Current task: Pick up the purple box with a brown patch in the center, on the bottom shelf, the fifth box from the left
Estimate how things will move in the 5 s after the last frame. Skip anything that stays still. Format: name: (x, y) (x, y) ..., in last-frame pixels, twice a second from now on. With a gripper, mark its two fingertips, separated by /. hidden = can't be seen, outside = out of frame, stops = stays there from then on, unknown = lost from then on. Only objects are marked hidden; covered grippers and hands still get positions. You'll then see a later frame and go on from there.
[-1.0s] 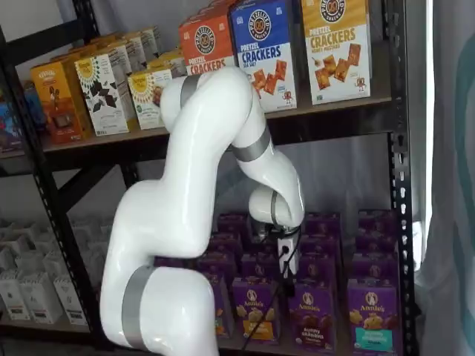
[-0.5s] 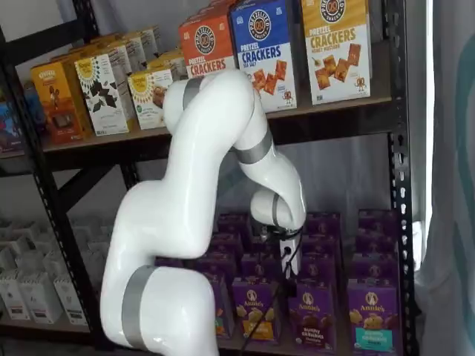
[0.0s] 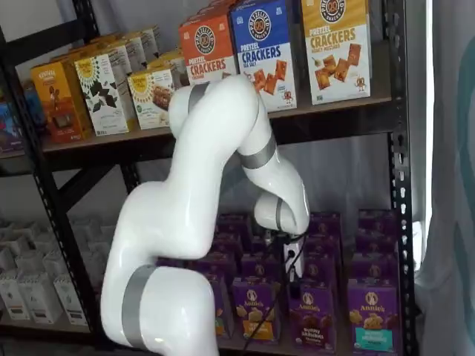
gripper: (296, 295)/(299, 270) (301, 299)/(303, 274) (301, 304)/(304, 280) (301, 309)/(304, 285) (301, 308)/(304, 286) (301, 307)/(303, 290) (301, 306)/(302, 292) (301, 306)/(303, 293) (302, 304)/(303, 295) (300, 305)/(301, 296) (293, 306)/(294, 297)

